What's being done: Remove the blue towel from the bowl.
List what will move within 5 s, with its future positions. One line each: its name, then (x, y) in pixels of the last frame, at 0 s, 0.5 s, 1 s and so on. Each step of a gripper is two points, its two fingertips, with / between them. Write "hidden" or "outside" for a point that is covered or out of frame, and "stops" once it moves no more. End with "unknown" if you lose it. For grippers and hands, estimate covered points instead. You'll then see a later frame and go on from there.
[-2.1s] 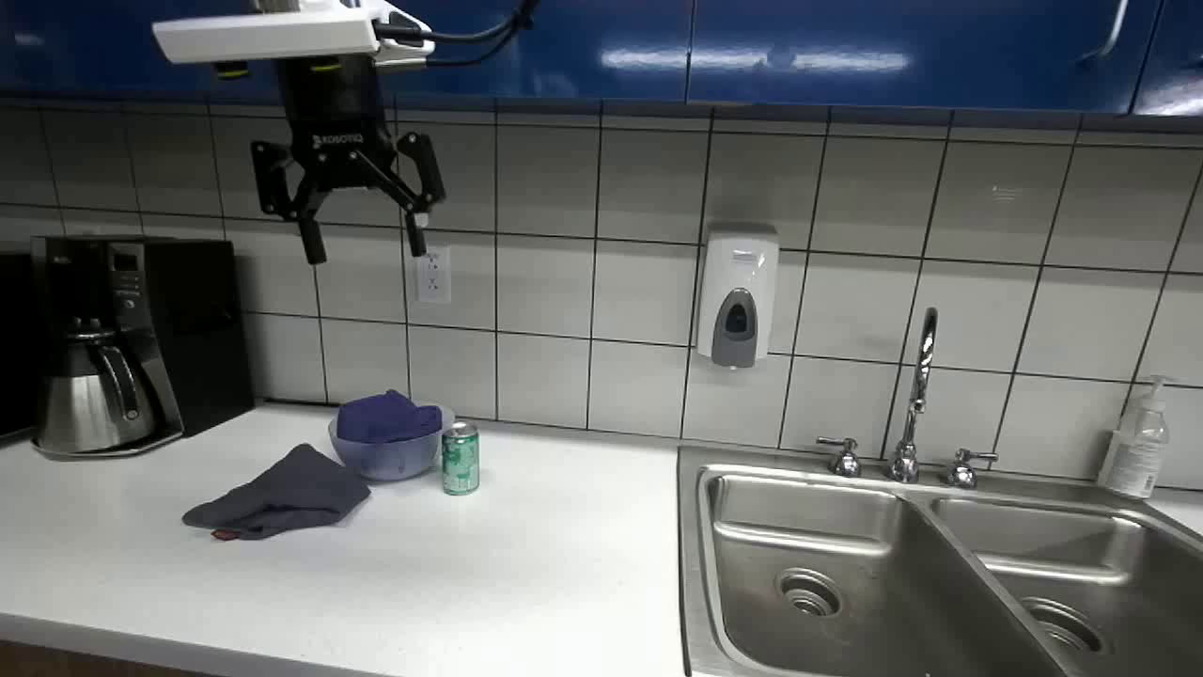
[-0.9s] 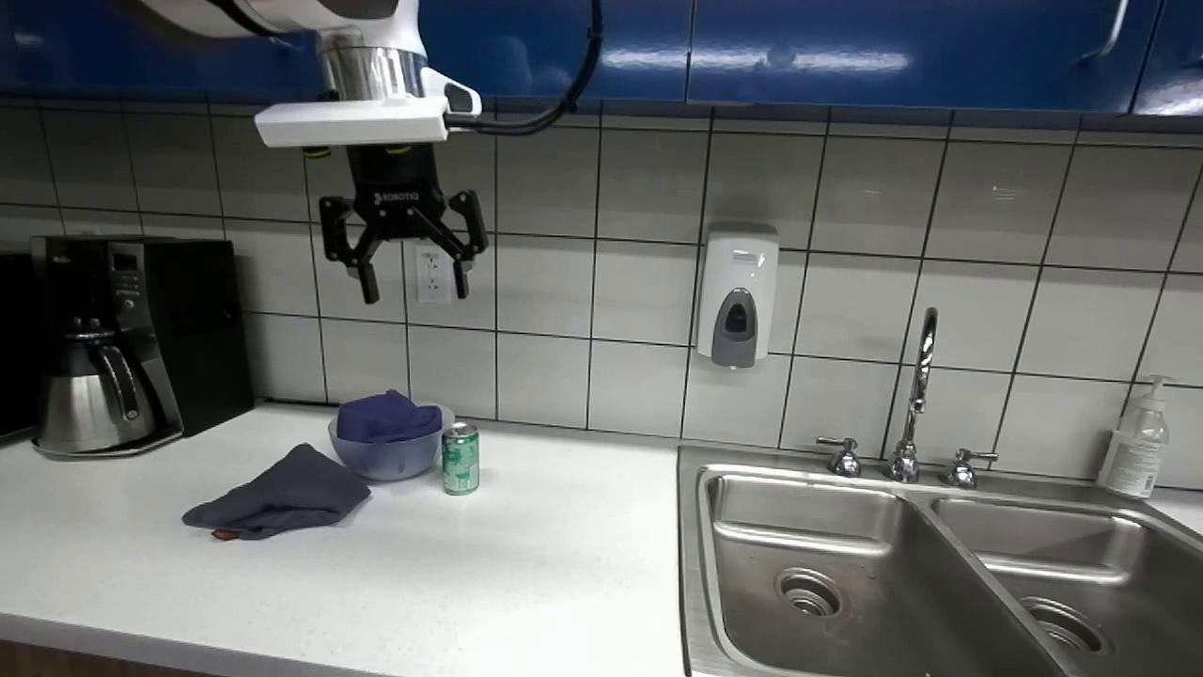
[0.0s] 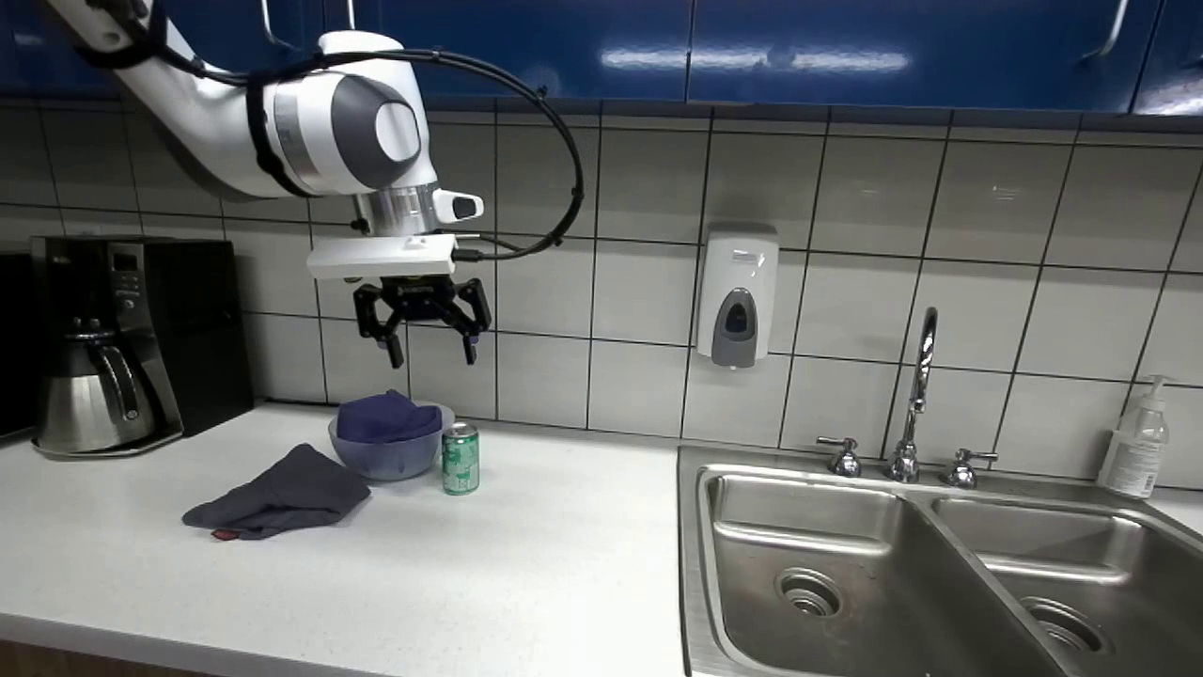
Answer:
gripper: (470, 361)/(402, 366) (463, 375)/(401, 377) (467, 382)/(410, 383) (462, 400)/(408, 399) (457, 403)/(404, 402) (442, 411)/(391, 409) (434, 418)/(382, 416) (433, 437)/(381, 435) (431, 441)/(379, 440) (418, 443)/(396, 443) (408, 442)/(407, 442)

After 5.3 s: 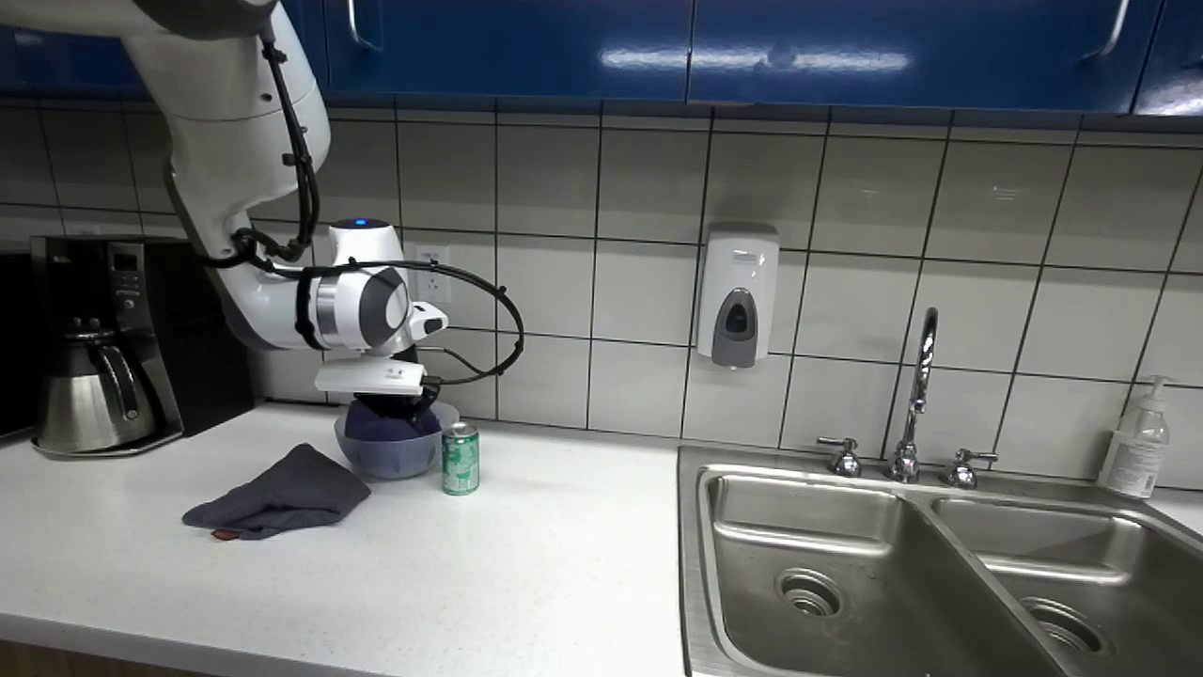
blue towel: (391, 431) (389, 414) (387, 397) (386, 380) (382, 370) (383, 381) (389, 432) (400, 490) (421, 534) (442, 589) (455, 622)
gripper: (407, 433)/(406, 433) (398, 389)/(397, 389) (406, 338)/(404, 339) (390, 293)/(388, 293) (375, 266)/(373, 266) (374, 298)/(372, 298) (395, 346)/(394, 346) (400, 396)/(399, 396) (458, 452)/(457, 452) (503, 497)/(494, 498) (510, 478)/(457, 487)

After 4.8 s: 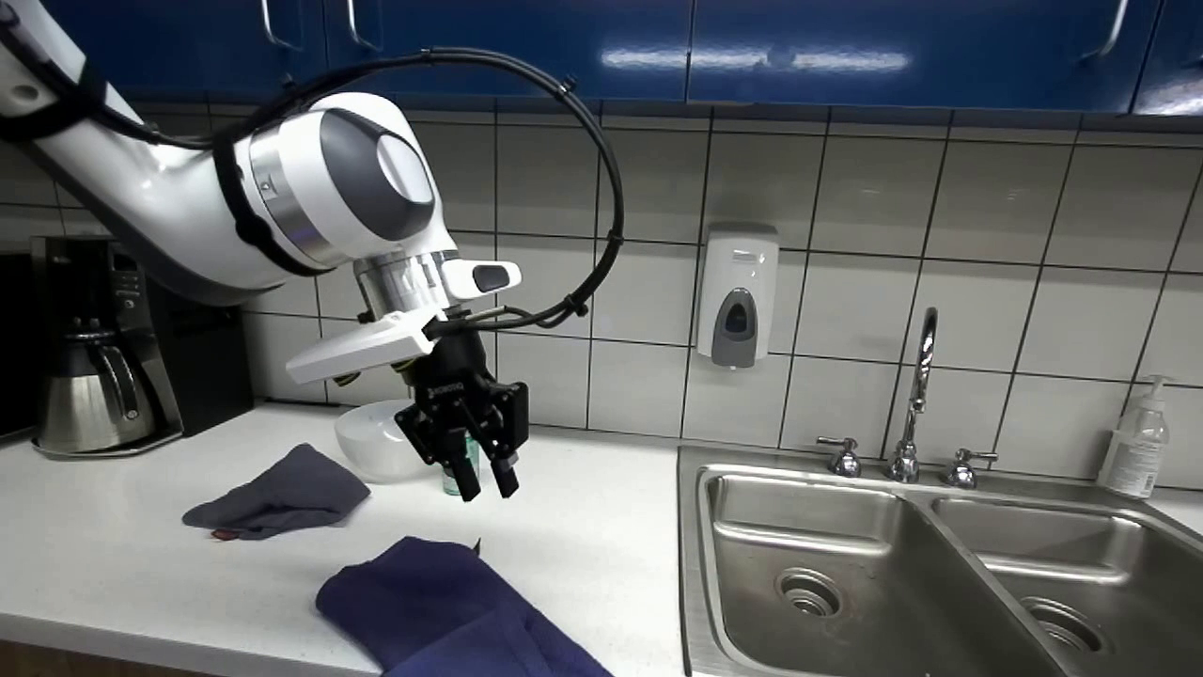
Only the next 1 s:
gripper: (510, 492)/(474, 497) (495, 449)/(423, 461) (413, 449)/(338, 447)

